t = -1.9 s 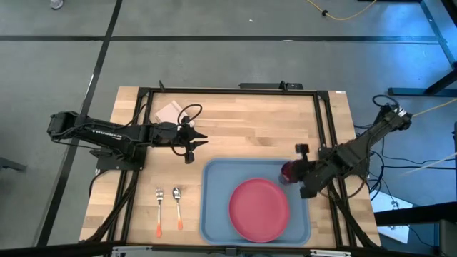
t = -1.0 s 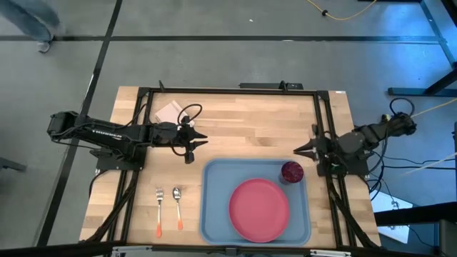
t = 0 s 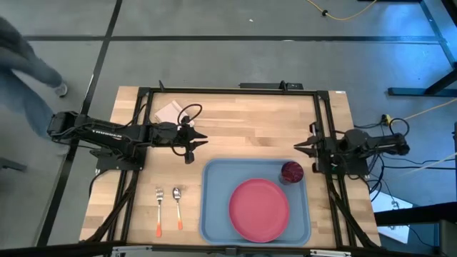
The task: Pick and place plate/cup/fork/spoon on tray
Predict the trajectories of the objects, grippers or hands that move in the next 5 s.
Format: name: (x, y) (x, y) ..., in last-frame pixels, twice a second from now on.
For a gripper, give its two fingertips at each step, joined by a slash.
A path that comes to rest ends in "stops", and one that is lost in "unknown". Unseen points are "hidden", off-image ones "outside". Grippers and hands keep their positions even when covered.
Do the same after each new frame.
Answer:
robot's left gripper: (208, 137)/(209, 141) (208, 137)/(209, 141) (208, 137)/(209, 141) (208, 137)/(209, 141) (208, 137)/(209, 141) (208, 137)/(209, 141) (208, 137)/(209, 141) (209, 140)/(210, 143) (205, 143)/(207, 145) (200, 164)/(201, 164) (188, 174)/(191, 174)
robot's right gripper: (294, 148)/(294, 147) (289, 145)/(289, 144) (285, 146)/(285, 145) stops

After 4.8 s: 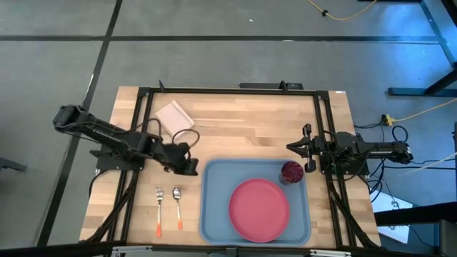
spoon with orange handle: (179, 208) (179, 208) (179, 208) (179, 208) (179, 208) (179, 208) (182, 206) (196, 198) (206, 194) (208, 196) (210, 199)
robot's left gripper: (196, 174)/(199, 174) (190, 193)/(193, 193) (177, 207)/(180, 207) (177, 212)/(181, 212) (176, 207)/(179, 207) (177, 208)/(181, 208) (180, 206)/(181, 206) (195, 195)/(196, 195) (211, 196)/(211, 196) stops

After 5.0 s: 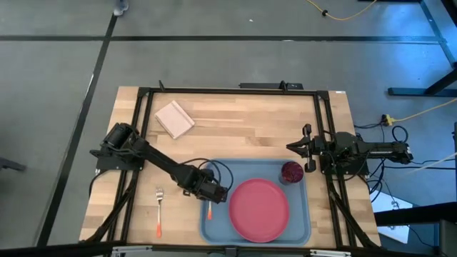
robot's left gripper: (213, 197)/(214, 198) (188, 188)/(190, 189) (195, 174)/(196, 175) (189, 172)/(190, 173) (186, 179)/(188, 179) (170, 198)/(172, 199) (165, 202)/(167, 203) (161, 206)/(163, 206) (160, 216)/(162, 216) (154, 199)/(156, 200) (158, 186)/(160, 186)

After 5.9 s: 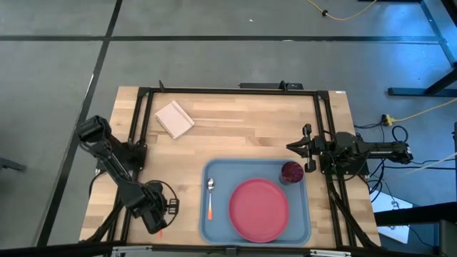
fork with orange handle: (159, 212) hidden hidden hidden (159, 212) (159, 212) hidden hidden hidden (176, 201) (197, 196)
robot's left gripper: (162, 210)/(163, 210) (168, 208)/(170, 208) (167, 208)/(168, 208) (164, 209)/(165, 209) (157, 207)/(159, 207) (158, 208)/(160, 208) (159, 209)/(160, 209) (159, 207)/(161, 207) (160, 207)/(160, 207) (175, 199)/(175, 199) (203, 192)/(203, 192)

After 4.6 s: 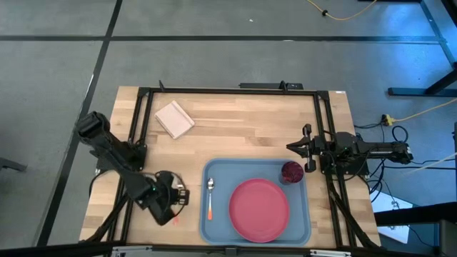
fork with orange handle: (176, 201) (203, 195) (213, 198) (218, 199) stops
robot's left gripper: (180, 198)/(180, 198) (207, 191)/(207, 191) (220, 198)/(220, 198) (220, 194)/(221, 194) (221, 193)/(222, 194) (221, 194)/(222, 194) (221, 194)/(222, 194) (221, 194)/(222, 194) (220, 193)/(223, 194) (221, 192)/(224, 193) (221, 184)/(224, 185)

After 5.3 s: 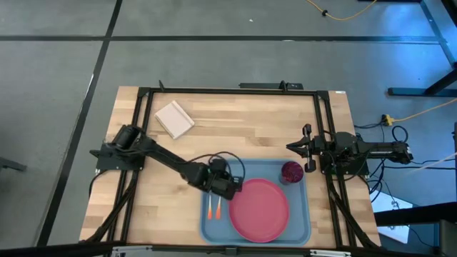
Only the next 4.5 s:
robot's left gripper: (229, 179)/(231, 180) (232, 175)/(235, 175) (231, 175)/(234, 176) (229, 175)/(232, 176) (227, 175)/(230, 175) (230, 176)/(233, 176) (231, 157)/(234, 160) (215, 155)/(216, 158) (212, 165)/(213, 168) (207, 155)/(207, 158)

